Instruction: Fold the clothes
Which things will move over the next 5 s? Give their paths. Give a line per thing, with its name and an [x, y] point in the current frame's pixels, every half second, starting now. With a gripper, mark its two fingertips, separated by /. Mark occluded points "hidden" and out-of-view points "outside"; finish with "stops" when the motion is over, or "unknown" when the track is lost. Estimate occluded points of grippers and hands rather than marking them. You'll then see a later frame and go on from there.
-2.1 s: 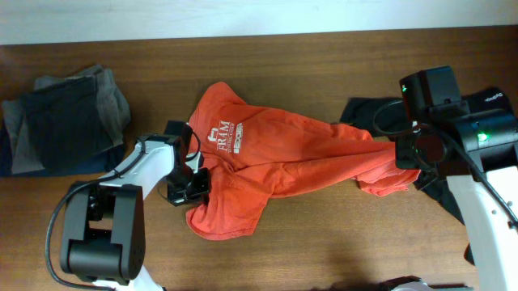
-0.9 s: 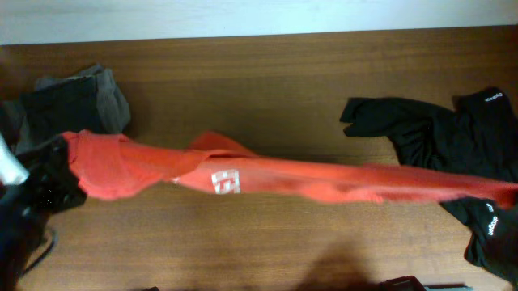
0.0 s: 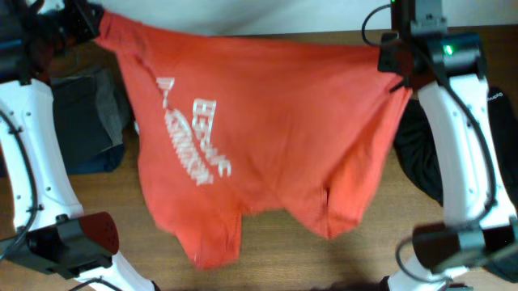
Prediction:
red T-shirt: [255, 133] [190, 34] [197, 63] [193, 84] [186, 102] [180, 121] [200, 123] [221, 125] [224, 125] [185, 137] [178, 133]
robot's left gripper: [99, 9]/[99, 9] [85, 24]/[85, 24] [129, 60]/[129, 60] [53, 17]/[53, 17] outside outside outside outside outside [70, 1]/[70, 1] [52, 4]/[52, 4]
robot's right gripper: [411, 48]/[411, 48] [475, 42]/[476, 42] [424, 78]/[424, 78] [382, 86]/[389, 85] [310, 125]/[327, 113] [298, 142]/[313, 129] [292, 140]/[307, 127] [351, 115]/[370, 108] [369, 115]/[388, 109] [284, 130]/[298, 120] [195, 159]/[207, 146]

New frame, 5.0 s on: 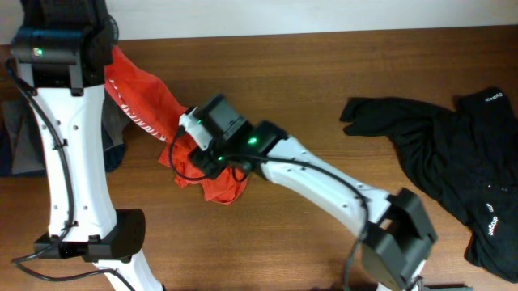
red T-shirt: [178, 133] [173, 131] [179, 130] [201, 128] [202, 129] [206, 129] [222, 124] [234, 130] stops
robot's left gripper: [52, 4]/[52, 4] [45, 7]/[45, 7] [49, 7]/[49, 7] [53, 15]/[53, 15] [68, 22]/[68, 22] [69, 23]/[69, 23] [97, 21]/[97, 21] [157, 38]/[157, 38] stops
robot's right gripper: [195, 159]/[207, 146] [186, 172]/[203, 160] [206, 173]/[206, 173] [344, 100]/[345, 100] [359, 115]/[360, 115] [329, 125]/[330, 125] [351, 126]/[352, 125] [363, 119]/[371, 117] [337, 113]/[360, 108] [332, 122]/[354, 115] [334, 121]/[350, 116]

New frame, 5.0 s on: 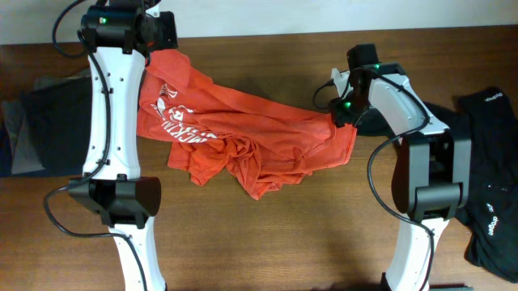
red T-shirt: [236, 132] [236, 130] [223, 92] [240, 130] [246, 134] [242, 86] [237, 37] [241, 40] [257, 118] stops
robot's left gripper: [157, 37]/[157, 37] [148, 37]/[148, 37] outside outside outside outside outside [85, 25]/[85, 25] [169, 147]/[169, 147] [156, 181]/[171, 177] [160, 155]/[179, 152]
robot's right gripper: [334, 121]/[350, 116] [353, 114]/[353, 114] [459, 68]/[459, 68] [507, 111]/[507, 111] [486, 97]/[486, 97] [476, 91]/[476, 91] [411, 36]/[411, 36] [436, 59]/[436, 59] [385, 149]/[386, 149] [384, 156]/[384, 156] [384, 156]/[384, 156]

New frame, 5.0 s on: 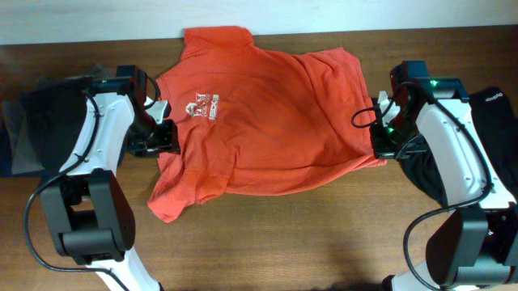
red T-shirt: [257, 120] [257, 120] [254, 125] [251, 129] [258, 131] [279, 139] [280, 139] [280, 139] [280, 139] [272, 135] [263, 129]
robot's left gripper: [160, 155]/[179, 152] [166, 158]/[182, 155] [161, 172]/[161, 172] [105, 185]/[125, 178] [130, 195]/[149, 188] [169, 196]/[185, 189] [189, 227]/[204, 221] [195, 219]/[202, 216] [197, 212]/[197, 212] [149, 128]/[149, 128] [122, 117]/[122, 117]
robot's right gripper: [384, 156]/[384, 156] [383, 156]/[384, 156] [383, 155]/[384, 155] [383, 156]/[384, 156] [415, 160]/[415, 160] [442, 166]/[443, 166] [441, 166]/[441, 166] [439, 165]/[440, 166] [439, 165]/[439, 166] [425, 137]/[426, 137] [402, 133]/[411, 134]

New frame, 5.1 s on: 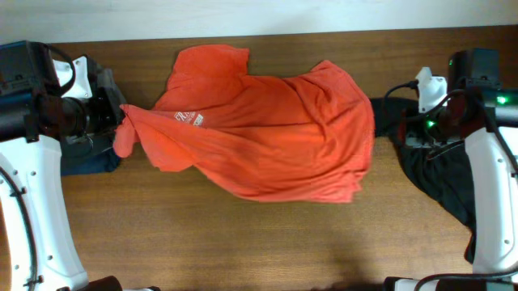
red T-shirt: [261, 128] [257, 126] [257, 127] [257, 127] [257, 127] [255, 128] [244, 131] [233, 135] [224, 136] [217, 126] [227, 137]
robot's left gripper: [122, 117]/[122, 117] [120, 121]/[120, 121] [121, 124]/[121, 124] [121, 124]/[121, 124] [121, 124]/[121, 124] [121, 125]/[121, 125] [75, 87]/[75, 87] outside outside outside [7, 74]/[7, 74]
robot's right gripper: [398, 134]/[407, 133] [364, 171]/[371, 171] [337, 194]/[344, 194] [337, 190]/[346, 190] [333, 190]/[342, 190] [335, 186]/[335, 186] [410, 95]/[410, 95] [460, 73]/[460, 73] [470, 80]/[470, 80] [474, 83]/[474, 83] [478, 83]/[478, 83]

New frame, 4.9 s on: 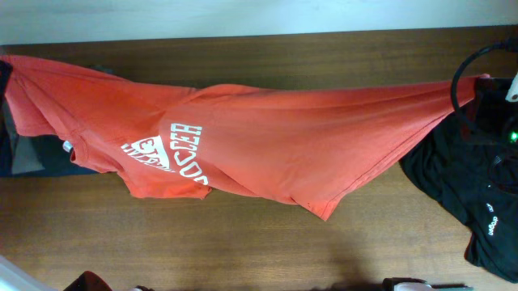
red T-shirt: [227, 137] [227, 135] [235, 137] [245, 141] [250, 46] [254, 63] [261, 112] [264, 127] [266, 133] [268, 139] [271, 141]
robot's left gripper: [7, 74]/[7, 74] [7, 81]/[7, 81] [9, 78]/[9, 78] [40, 52]/[40, 52] outside [104, 48]/[104, 48] [133, 138]/[133, 138] [133, 186]/[133, 186] [126, 201]/[126, 201] [134, 159]/[134, 159] [148, 142]/[148, 142]
robot's right gripper: [478, 83]/[478, 83] [478, 86]/[478, 86] [487, 87]/[488, 87] [475, 57]/[476, 57] outside [444, 56]/[444, 56] [409, 143]/[409, 143] [423, 191]/[423, 191] [431, 194]/[432, 194] [417, 176]/[417, 177] [392, 140]/[392, 140]

